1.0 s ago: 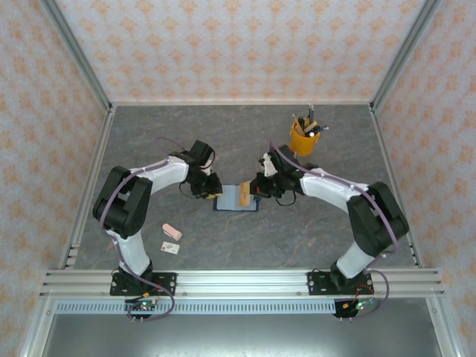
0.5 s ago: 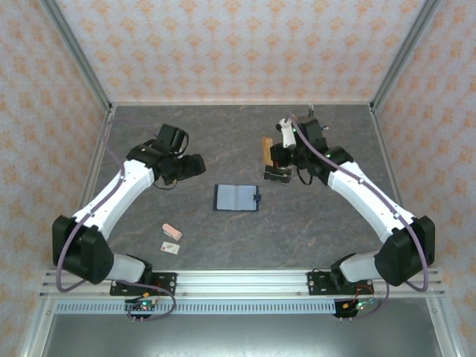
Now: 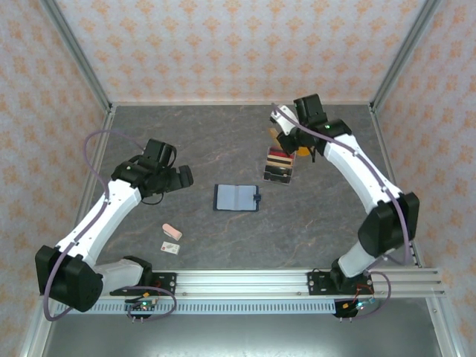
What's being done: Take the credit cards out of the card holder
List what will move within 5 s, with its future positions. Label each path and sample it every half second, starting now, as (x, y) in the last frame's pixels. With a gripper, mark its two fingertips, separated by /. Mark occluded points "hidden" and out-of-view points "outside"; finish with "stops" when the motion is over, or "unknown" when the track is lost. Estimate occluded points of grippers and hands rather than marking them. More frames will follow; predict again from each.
dark blue card holder: (237, 198) (237, 198) (237, 198) (237, 198) (237, 198) (237, 198) (237, 198) (237, 198) (241, 196) (241, 196) (245, 193)
gold credit card: (277, 138) (281, 154) (281, 160) (280, 161) hidden (280, 161) stops
robot's left gripper: (158, 186)/(186, 179) (158, 193)/(185, 184) (160, 195)/(187, 187) (162, 195)/(188, 187) (176, 194)/(200, 184) (207, 200)/(219, 195) (217, 197)/(223, 195) (217, 199)/(222, 198) (229, 198)/(229, 198) (236, 199)/(236, 199) (218, 175)/(231, 172)
robot's right gripper: (281, 139)/(281, 139) (284, 152)/(284, 152) (284, 157)/(284, 157) (281, 153)/(283, 148) (272, 160)/(282, 155) (261, 192)/(271, 194) (257, 201)/(265, 203) (256, 204)/(264, 206) (258, 205)/(263, 206) (258, 205)/(263, 206) (265, 176)/(281, 180)

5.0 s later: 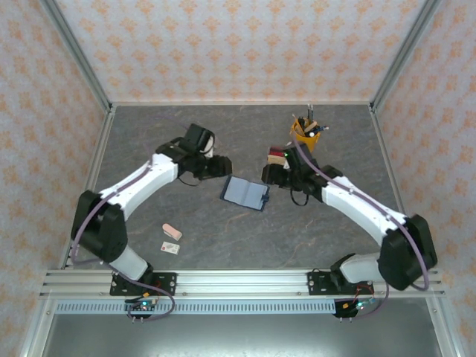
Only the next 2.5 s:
robot's left gripper: (216, 174)/(230, 171) (133, 169)/(161, 159) (117, 178)/(144, 168) (135, 172)/(162, 167) (143, 170)/(169, 167) (143, 167)/(169, 165)
robot's right gripper: (266, 176)/(282, 179) (321, 143)/(350, 153) (342, 165)/(367, 177) (325, 163)/(350, 170) stops

